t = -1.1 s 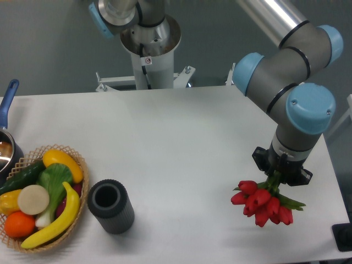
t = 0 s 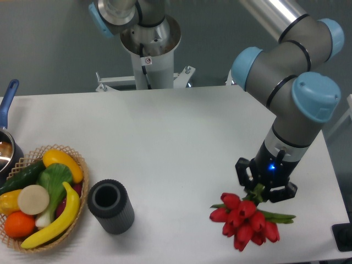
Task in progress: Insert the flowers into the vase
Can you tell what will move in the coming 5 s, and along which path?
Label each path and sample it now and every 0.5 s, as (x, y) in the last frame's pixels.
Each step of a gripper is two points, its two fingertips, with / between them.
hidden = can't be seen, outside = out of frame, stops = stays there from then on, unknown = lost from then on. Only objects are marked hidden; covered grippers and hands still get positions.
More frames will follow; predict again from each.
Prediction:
red tulip bouquet: (248, 218) (226, 234) (171, 210) (138, 169) (106, 162) (88, 166) (88, 175) (88, 183) (90, 188) (94, 193) (96, 194)
gripper: (254, 200)/(250, 198) (227, 228)/(222, 226) (171, 216)/(166, 212) (135, 180)/(129, 173) (103, 174)/(96, 164) (83, 185)/(77, 174) (87, 194)/(81, 183) (85, 199)/(79, 187) (89, 200)/(83, 187) (97, 207)/(90, 194) (100, 206)/(94, 193)

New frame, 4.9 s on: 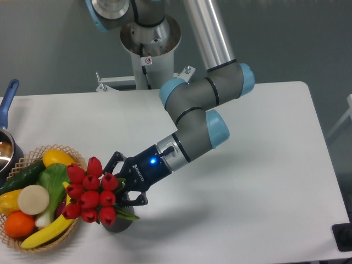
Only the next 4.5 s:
red tulip bouquet: (95, 194) (101, 192) (110, 188) (111, 186) (114, 178) (118, 176) (121, 175) stops
dark grey ribbed vase: (111, 206) (110, 205) (110, 205) (110, 205) (112, 207) (118, 211) (122, 213) stops
gripper: (100, 206)/(93, 193) (107, 209)/(95, 187) (109, 210)/(95, 184) (114, 208)/(100, 182) (127, 190)/(111, 165) (134, 185)/(116, 161) (139, 192)/(121, 169) (149, 192)/(128, 167) (192, 173)/(164, 151) (244, 158)/(214, 144)

